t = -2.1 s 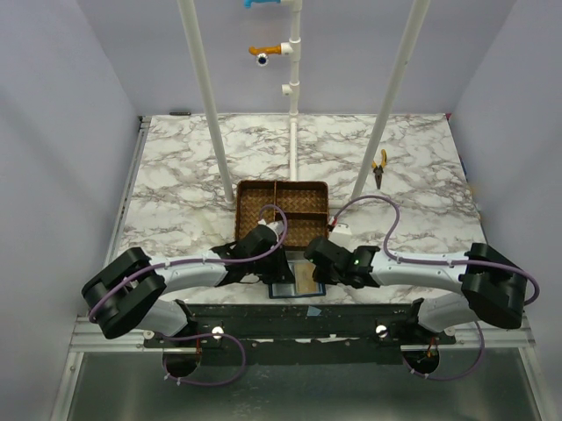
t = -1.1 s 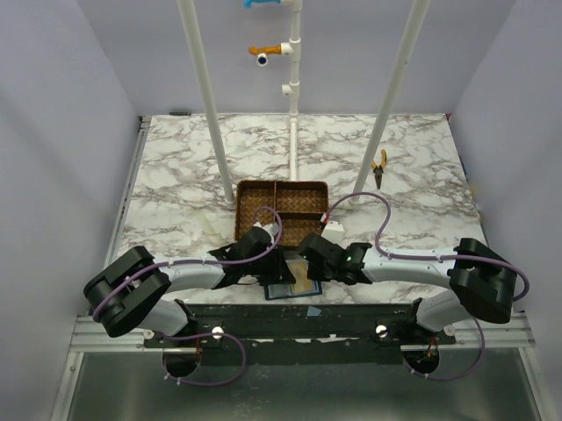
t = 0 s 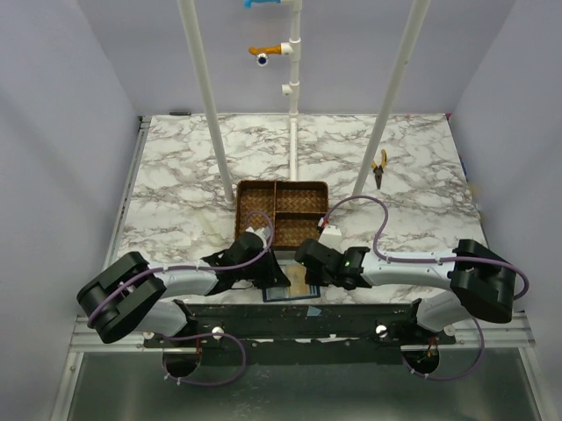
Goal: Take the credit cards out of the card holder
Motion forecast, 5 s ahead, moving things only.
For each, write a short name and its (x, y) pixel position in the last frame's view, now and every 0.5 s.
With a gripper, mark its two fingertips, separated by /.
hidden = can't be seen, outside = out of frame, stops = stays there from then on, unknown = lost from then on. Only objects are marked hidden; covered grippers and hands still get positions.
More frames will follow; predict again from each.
gold credit card: (298, 281) (296, 281) (294, 281) (291, 281) (287, 282) (278, 280) (273, 278) (273, 274) (274, 266) (278, 245) (284, 213)
robot's left gripper: (289, 283)/(290, 282) (287, 283)/(287, 283) (285, 282)/(285, 282) (284, 282)/(284, 282) (279, 282)/(279, 282) (270, 282)/(270, 282) (267, 280)/(267, 280) (267, 276)/(267, 276) (268, 269)/(268, 269) (268, 246)/(268, 246) (276, 210)/(276, 210)
robot's right gripper: (307, 278)/(307, 278) (307, 278)/(307, 278) (308, 278)/(308, 278) (308, 277)/(308, 277) (308, 277)/(308, 277) (308, 277)/(308, 277) (310, 277)/(310, 277) (308, 273)/(311, 273) (301, 262)/(324, 265) (298, 255)/(326, 259) (301, 251)/(330, 256)

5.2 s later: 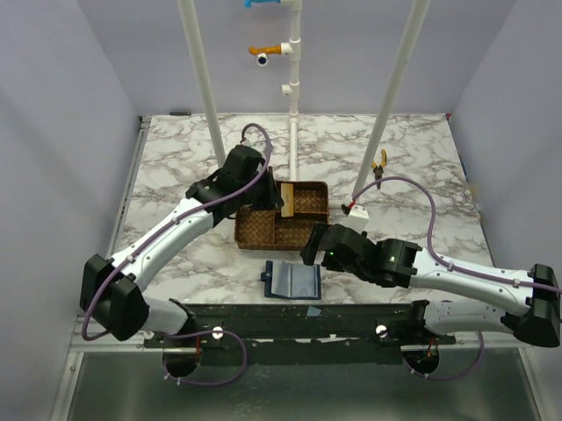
gold credit card: (287, 200) (298, 192) (301, 197) (306, 205) stops
robot's left gripper: (282, 202)/(282, 202) (293, 193)/(293, 193) (294, 195)/(295, 195) (287, 194)/(302, 193) (284, 185)/(300, 185) (270, 200)/(287, 200) (257, 226)/(273, 226) (249, 250)/(265, 250) (248, 263)/(263, 262) (250, 266)/(265, 265) (252, 268)/(264, 266)
robot's right gripper: (303, 252)/(332, 256) (303, 252)/(332, 257) (303, 252)/(332, 257) (303, 252)/(332, 257) (303, 252)/(332, 257) (304, 254)/(333, 259) (304, 260)/(333, 264) (300, 266)/(329, 270) (297, 267)/(326, 271) (295, 270)/(324, 274) (294, 272)/(321, 275)

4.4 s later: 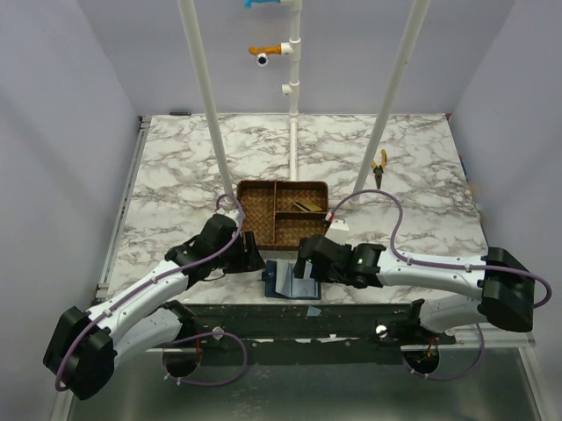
robot's left gripper: (249, 266)/(264, 264) (251, 268)/(264, 266) (262, 263)/(273, 263) (265, 270)/(270, 270) (267, 276)/(269, 276) stops
robot's right gripper: (295, 270)/(324, 273) (294, 272)/(321, 275) (294, 274)/(314, 276) (296, 275)/(308, 276) (301, 278)/(306, 278) (304, 277)/(308, 277) (297, 277)/(301, 277) (302, 275)/(306, 276) (304, 277)/(308, 277) (300, 276)/(308, 277) (289, 276)/(295, 276)

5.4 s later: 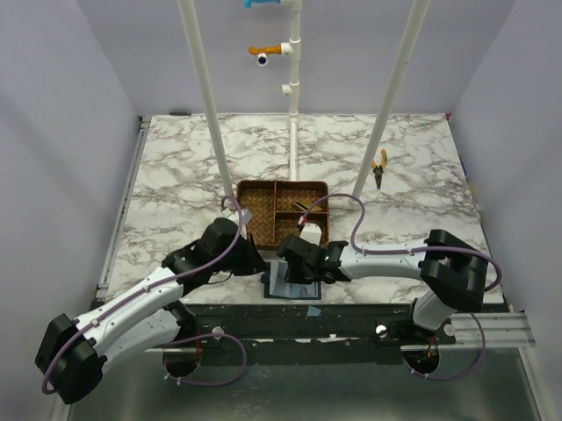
silver credit card: (302, 282) (302, 282) (301, 282) (300, 282) hidden hidden hidden hidden hidden hidden (293, 288)
robot's left gripper: (267, 267)/(268, 267) (275, 278)/(275, 278) (284, 294)/(288, 295) (278, 293)/(288, 298) (287, 288)/(299, 296) (294, 289)/(305, 297) (290, 289)/(299, 295) (287, 289)/(291, 293) (286, 289)/(286, 289) (277, 284)/(277, 284) (273, 286)/(273, 286)
robot's right gripper: (287, 278)/(291, 278) (287, 279)/(287, 279) (286, 280)/(286, 280) (284, 282)/(284, 282) (283, 282)/(283, 282) (281, 283)/(281, 283) (282, 281)/(282, 281) (281, 284)/(281, 284) (283, 279)/(287, 280) (291, 267)/(300, 270) (295, 275)/(302, 277)

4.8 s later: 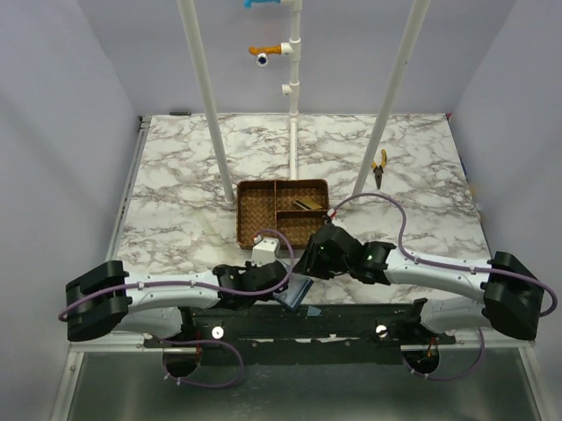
robot's left gripper: (271, 287)/(271, 287) (272, 282)/(272, 282) (259, 279)/(259, 279) (268, 284)/(268, 284) (272, 290)/(272, 290) (271, 289)/(271, 289) (270, 288)/(270, 288) (258, 290)/(259, 290) (272, 274)/(276, 274) (277, 282)/(280, 282) (273, 287)/(278, 287)
robot's right gripper: (294, 270)/(301, 272) (293, 280)/(296, 280) (291, 281)/(294, 282) (296, 279)/(301, 280) (304, 279)/(318, 281) (298, 295)/(319, 299) (293, 291)/(308, 296) (295, 278)/(306, 281) (298, 274)/(306, 275) (293, 278)/(299, 279) (294, 283)/(300, 284)

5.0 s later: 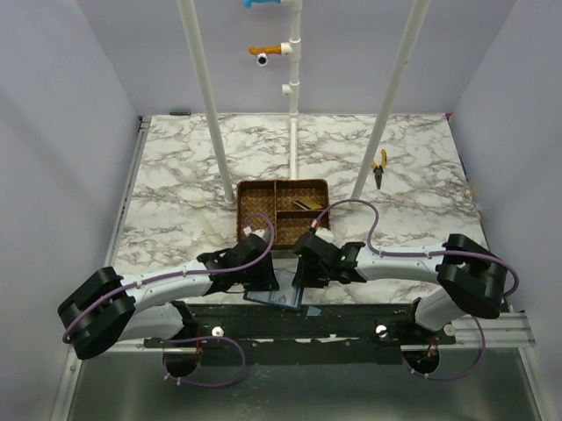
robot's right gripper: (294, 283)/(300, 284) (298, 280)/(299, 280) (299, 279)/(299, 279) (298, 279)/(305, 280) (301, 282)/(301, 282) (301, 282)/(301, 282) (301, 282)/(301, 282) (301, 282)/(301, 282) (300, 282)/(300, 282) (304, 278)/(304, 278) (307, 275)/(307, 275)

